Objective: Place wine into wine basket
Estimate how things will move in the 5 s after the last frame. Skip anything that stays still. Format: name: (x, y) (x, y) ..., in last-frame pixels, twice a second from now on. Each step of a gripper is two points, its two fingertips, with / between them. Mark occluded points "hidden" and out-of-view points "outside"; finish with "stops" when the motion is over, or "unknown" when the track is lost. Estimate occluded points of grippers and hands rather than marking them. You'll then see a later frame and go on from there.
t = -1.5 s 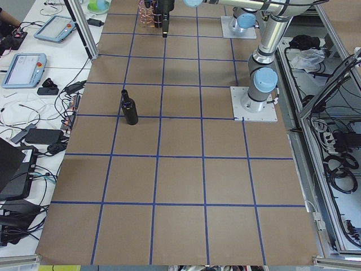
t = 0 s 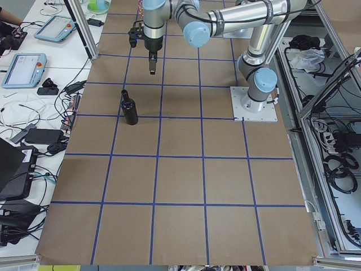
dark wine bottle: (130, 109) (130, 109) (130, 109) (130, 109) (130, 109) (130, 109) (130, 109) (130, 109) (131, 106) (137, 91) (143, 76)
robot's left gripper: (153, 74)/(153, 61) (140, 93)/(142, 80) (129, 100)/(133, 87) (121, 101)/(125, 88) (120, 101)/(125, 89) (121, 102)/(126, 90) (122, 103)/(126, 91) (124, 102)/(126, 94) (126, 102)/(127, 95) (126, 100)/(127, 95) (133, 78)/(133, 73)

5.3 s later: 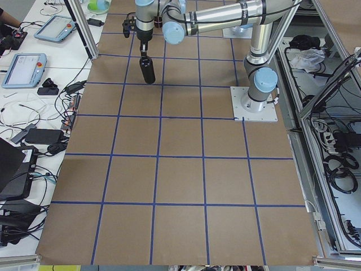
dark wine bottle: (147, 67) (164, 53) (176, 45) (177, 46) (177, 48) (176, 48) (176, 49) stops
robot's left gripper: (145, 57)/(145, 53) (169, 37)/(170, 33) (176, 35)/(177, 31) (176, 36)/(177, 32) (176, 39)/(177, 35) (175, 38)/(176, 35) (174, 38)/(175, 35) (175, 39)/(176, 36) (175, 41)/(176, 37) (174, 41)/(175, 36) (170, 37)/(172, 31)

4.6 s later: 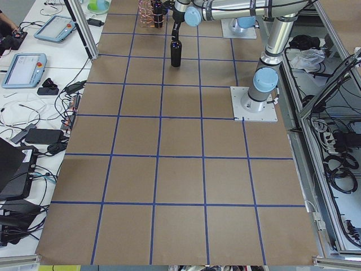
robot's left gripper: (173, 40)/(175, 36) (171, 36)/(172, 30) (170, 33)/(170, 25) (172, 35)/(172, 27) (171, 43)/(170, 34) (172, 47)/(172, 39) stops
robot's right gripper: outside outside outside outside outside (175, 18)/(176, 9) (174, 29)/(175, 20) (175, 37)/(175, 28) (175, 39)/(176, 31) (174, 40)/(175, 32) (174, 41)/(175, 34)

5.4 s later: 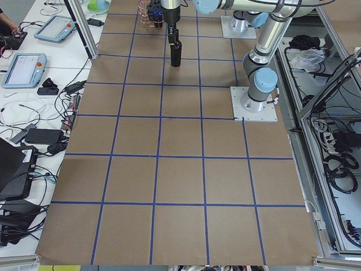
dark wine bottle: (176, 51) (176, 51) (176, 48) (175, 43) (175, 39) hidden hidden hidden hidden hidden hidden
robot's right gripper: (174, 41)/(175, 34) (175, 42)/(176, 35) (176, 42)/(177, 37) (176, 40)/(176, 37) (175, 30)/(175, 27) (175, 5)/(174, 2) outside outside outside outside outside

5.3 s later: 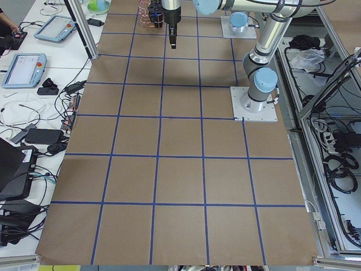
robot's left gripper: (174, 49)/(174, 41) (174, 49)/(174, 41) (174, 49)/(174, 41) (173, 44)/(173, 35) (168, 42)/(168, 33) stops

